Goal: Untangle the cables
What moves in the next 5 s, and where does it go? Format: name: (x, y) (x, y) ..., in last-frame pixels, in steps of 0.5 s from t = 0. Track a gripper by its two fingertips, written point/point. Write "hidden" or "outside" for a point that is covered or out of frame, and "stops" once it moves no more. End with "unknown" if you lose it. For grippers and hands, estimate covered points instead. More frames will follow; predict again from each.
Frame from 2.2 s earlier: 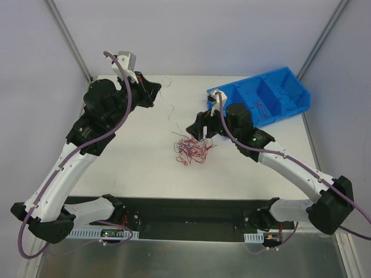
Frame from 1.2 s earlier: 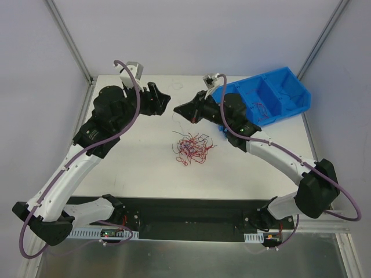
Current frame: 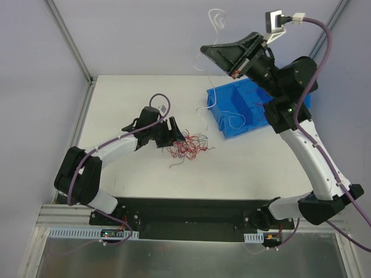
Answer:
white cable: (210, 65) (225, 81) (235, 93) (235, 103) (232, 111) stops
robot's left gripper: (173, 143)/(185, 139) (160, 104)/(176, 104) (166, 118)/(180, 119) (167, 119)/(181, 120) (166, 119)/(180, 120) (166, 120)/(180, 121) (168, 127)/(180, 126) (167, 138)/(180, 134) (163, 148)/(177, 143) (163, 148)/(179, 142) (168, 151)/(183, 143)
robot's right gripper: (202, 47)/(202, 47) (218, 67)/(218, 67) (233, 81)/(233, 81) (232, 100)/(232, 100) (232, 106)/(233, 105) (229, 113)/(237, 112) (190, 138)/(196, 136) (185, 132)/(189, 131) (185, 131)/(188, 130) (184, 129)/(184, 129) (174, 105)/(174, 105)

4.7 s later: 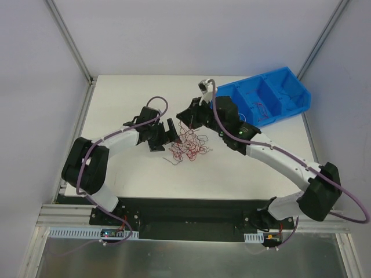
red cable: (188, 143) (185, 134) (192, 127) (200, 122) (211, 100) (232, 115) (229, 112) (234, 106) (247, 100) (273, 96) (306, 153)
red cable: (189, 147) (189, 152) (187, 158) (194, 152) (196, 131) (200, 168) (204, 175) (194, 164) (174, 143) (160, 139) (160, 139)
short dark cable: (175, 155) (174, 155) (173, 162) (176, 160) (181, 144) (163, 141) (162, 141) (159, 143) (153, 146) (147, 147) (147, 147)
long dark cable: (192, 144) (190, 151) (188, 159) (194, 154) (197, 133) (196, 168) (204, 179) (195, 168) (174, 144) (164, 140) (164, 140)
robot's left gripper: (165, 149)/(181, 141) (167, 152)/(182, 145) (162, 146)/(177, 141) (182, 143)/(198, 143) (167, 134)/(182, 128) (158, 129)/(173, 122) (202, 147)/(215, 156) (214, 138)/(224, 142) (168, 133)/(179, 132) (149, 132)/(160, 129) (149, 126)/(167, 121)
robot's right gripper: (178, 115)/(178, 115) (179, 79)/(179, 79) (207, 67)/(207, 67) (206, 70)/(206, 70) (243, 46)/(243, 46) (245, 60)/(245, 60) (246, 60)/(246, 60) (251, 56)/(251, 56) (298, 61)/(298, 61) (342, 61)/(342, 61) (288, 80)/(288, 80)

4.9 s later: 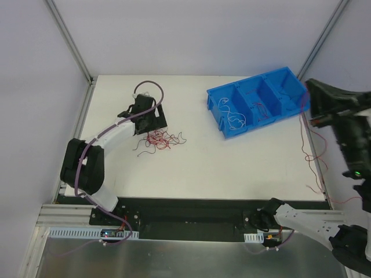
red cable: (314, 156) (259, 129) (237, 149) (232, 168) (224, 162) (217, 158) (212, 163) (212, 163) (209, 165) (230, 146) (251, 107)
robot's left gripper: (147, 130)/(165, 125) (159, 102)/(176, 100) (155, 106)/(173, 108) (159, 111)/(177, 115) stops
robot's right gripper: (308, 78)/(308, 78) (278, 93)/(278, 93) (244, 108)/(244, 108) (229, 135)/(229, 135) (230, 112)/(230, 112) (221, 149)/(221, 149) (210, 155)/(224, 152) (207, 162)/(225, 160) (213, 161)/(213, 161) (229, 138)/(229, 138) (276, 80)/(276, 80)

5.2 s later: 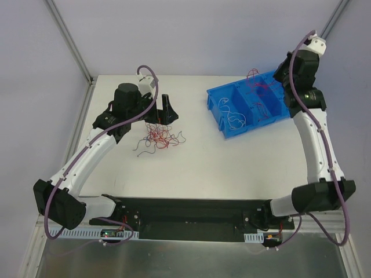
red cable: (259, 83) (259, 101) (260, 107) (261, 109) (261, 109) (261, 109) (261, 109) (261, 109) (261, 109) hidden (261, 109)
red cable: (159, 136) (159, 136) (159, 136) (159, 136) (160, 136) (163, 136) (173, 141) (196, 156) (235, 180) (239, 185) (239, 185)
long dark cable: (164, 139) (164, 139) (164, 139) (164, 139) (165, 139) (170, 132) (185, 111) (208, 84) (220, 107) (223, 146) (232, 163)
robot's left gripper: (160, 112)/(178, 115) (161, 113)/(179, 117) (160, 113)/(178, 116) (140, 116)/(160, 110) (147, 132)/(160, 120) (155, 140)/(164, 130) (160, 139)/(164, 135) (160, 138)/(163, 134) (153, 122)/(162, 115) (140, 139)/(155, 127) (141, 151)/(151, 145)
robot's right gripper: (282, 67)/(282, 67) (273, 84)/(273, 84) (259, 89)/(273, 93) (198, 115)/(212, 113) (178, 137)/(186, 135) (181, 137)/(181, 137) (196, 98)/(196, 98) (222, 51)/(222, 51) (218, 87)/(218, 87) (221, 118)/(221, 118) (224, 161)/(237, 158)

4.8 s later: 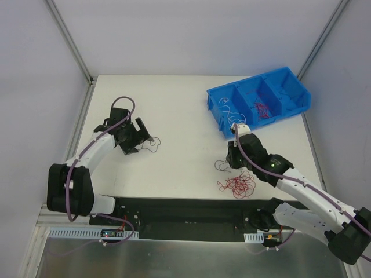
short dark cable: (151, 144) (151, 144) (151, 144) (151, 144) (151, 144) (151, 142) (166, 135) (233, 108) (282, 97) (291, 97) (291, 99)
long dark cable: (228, 166) (236, 159) (237, 158) (237, 158) hidden (237, 158) stops
robot's left gripper: (138, 150)/(152, 140) (145, 147)/(146, 147) (136, 133)/(151, 127) (119, 117)/(137, 107) (126, 119)/(143, 111) (128, 119)/(144, 111) (128, 119)/(144, 111) (147, 120)/(161, 114) (166, 127)/(179, 123) (173, 132)/(186, 129) (174, 132)/(187, 130)
robot's right gripper: (227, 158)/(230, 157) (221, 160)/(239, 155) (193, 147)/(211, 146) (155, 142)/(169, 145) (149, 141)/(160, 144) (156, 137)/(159, 137) (172, 136)/(172, 136) (248, 95)/(248, 95) (310, 88)/(310, 88) (302, 80)/(311, 86) (271, 119)/(283, 128)

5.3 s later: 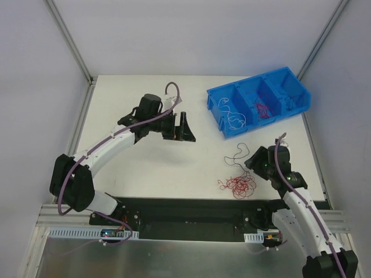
red cable: (239, 185) (217, 180) (199, 174) (199, 174) (199, 174) (199, 174) (199, 174) (191, 163) (165, 149) (151, 145) (153, 145)
long dark cable: (237, 158) (218, 154) (203, 148) (203, 148) (203, 148) (203, 140) (210, 131) (230, 118) (232, 113) (217, 119) (212, 123)
robot's left gripper: (184, 138)/(196, 139) (188, 152)/(201, 153) (177, 153)/(191, 155) (179, 160)/(193, 161) (176, 159)/(191, 160) (178, 158)/(194, 160) (191, 162)/(206, 162) (181, 163)/(196, 163) (145, 152)/(161, 148) (157, 127)/(172, 126) (188, 117)/(197, 120)
robot's right gripper: (246, 162)/(255, 168) (209, 173)/(213, 175) (199, 149)/(212, 152) (201, 149)/(212, 150) (195, 149)/(201, 147) (206, 136)/(206, 136) (217, 125)/(217, 125) (285, 83)/(285, 83) (295, 87)/(295, 87) (264, 105)/(264, 105) (272, 109)/(272, 109)

